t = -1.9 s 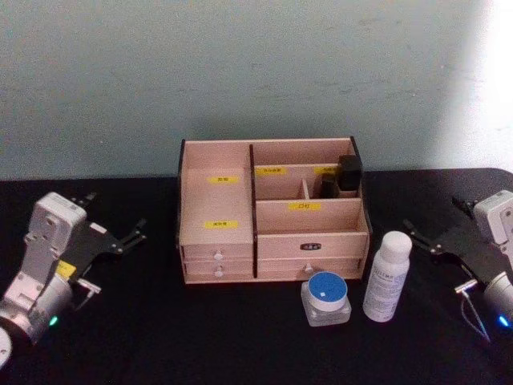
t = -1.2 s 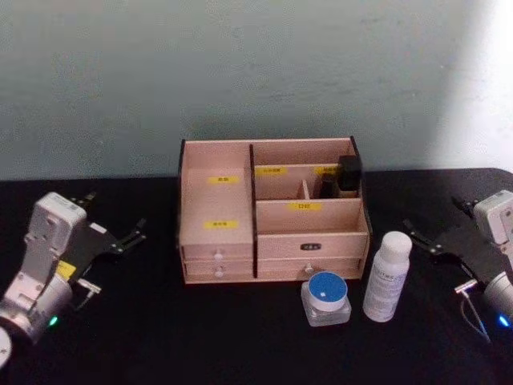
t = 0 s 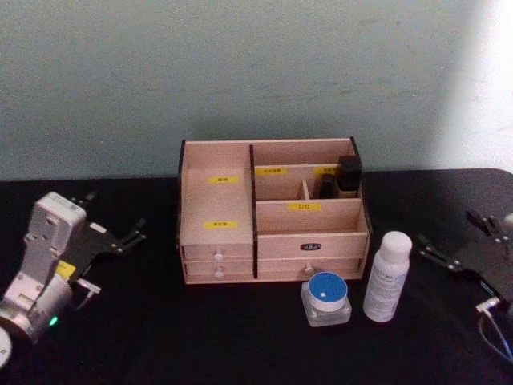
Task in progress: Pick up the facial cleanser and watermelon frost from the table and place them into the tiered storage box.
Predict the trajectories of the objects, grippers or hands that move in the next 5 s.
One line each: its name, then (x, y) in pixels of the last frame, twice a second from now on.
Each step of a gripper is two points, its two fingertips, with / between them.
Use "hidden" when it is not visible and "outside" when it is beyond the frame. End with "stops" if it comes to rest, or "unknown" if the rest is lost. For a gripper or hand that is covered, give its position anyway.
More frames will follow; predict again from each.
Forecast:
white spray bottle: (387, 277) (387, 277) (387, 277) (387, 277) (387, 277) (387, 277) (387, 277) (388, 277) (397, 263) (389, 224) (358, 181)
robot's right gripper: (424, 237)/(471, 212) (436, 273)/(483, 247) (403, 299)/(447, 272) (381, 291)/(423, 267) (369, 279)/(409, 256) (365, 275)/(406, 251) (368, 273)/(403, 253) (374, 270)/(398, 256) (380, 266)/(405, 251) (378, 214)/(403, 197) (343, 170)/(367, 154)

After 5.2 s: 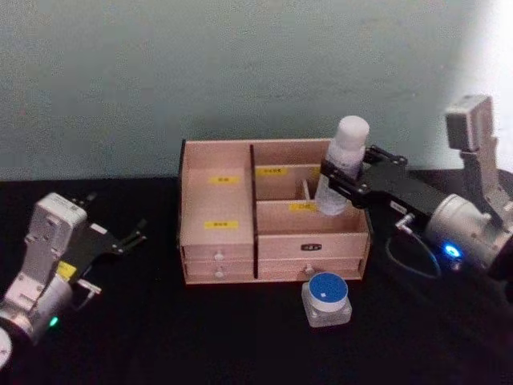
white spray bottle: (341, 166) (316, 149) (301, 150) (294, 157) (292, 163) (291, 170) (290, 176) stops
robot's right gripper: (325, 159)/(349, 144) (301, 143)/(323, 128) (285, 144)/(307, 130) (280, 149)/(301, 135) (278, 163)/(299, 149) (277, 172)/(298, 159) (278, 173)/(298, 160) (272, 178)/(306, 156) (273, 168)/(308, 145) (291, 154)/(329, 127) (324, 224)/(362, 194)

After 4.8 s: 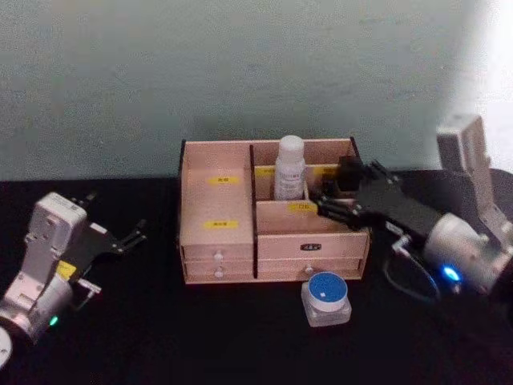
clear jar with blue lid: (326, 299) (326, 299) (326, 299) (326, 299) (326, 299) (326, 299) (326, 299) (326, 299) (324, 299) (319, 282) (310, 241)
robot's right gripper: (314, 189)/(353, 161) (332, 269)/(369, 238) (328, 315)/(361, 282) (325, 315)/(357, 282) (317, 307)/(349, 275) (311, 304)/(343, 272) (311, 305)/(343, 272) (314, 302)/(340, 275) (315, 300)/(338, 276) (313, 293)/(336, 268) (304, 245)/(328, 218)

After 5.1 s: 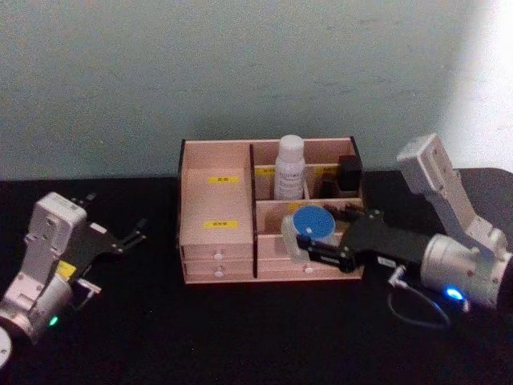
clear jar with blue lid: (309, 233) (279, 189) (234, 169) (221, 178) (224, 188) (224, 193) stops
robot's right gripper: (302, 236)/(325, 209) (270, 189)/(293, 164) (225, 169)/(248, 145) (210, 177)/(232, 154) (212, 187)/(234, 167) (213, 190)/(234, 169) (209, 194)/(239, 166) (209, 190)/(240, 161) (224, 136)/(261, 108) (324, 104)/(369, 83) (397, 145)/(447, 134)

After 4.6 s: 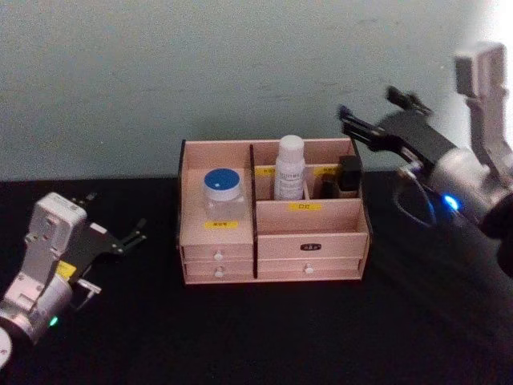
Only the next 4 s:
robot's right gripper: (347, 109)/(394, 90) (400, 155)/(450, 146) (394, 183)/(442, 175) stops

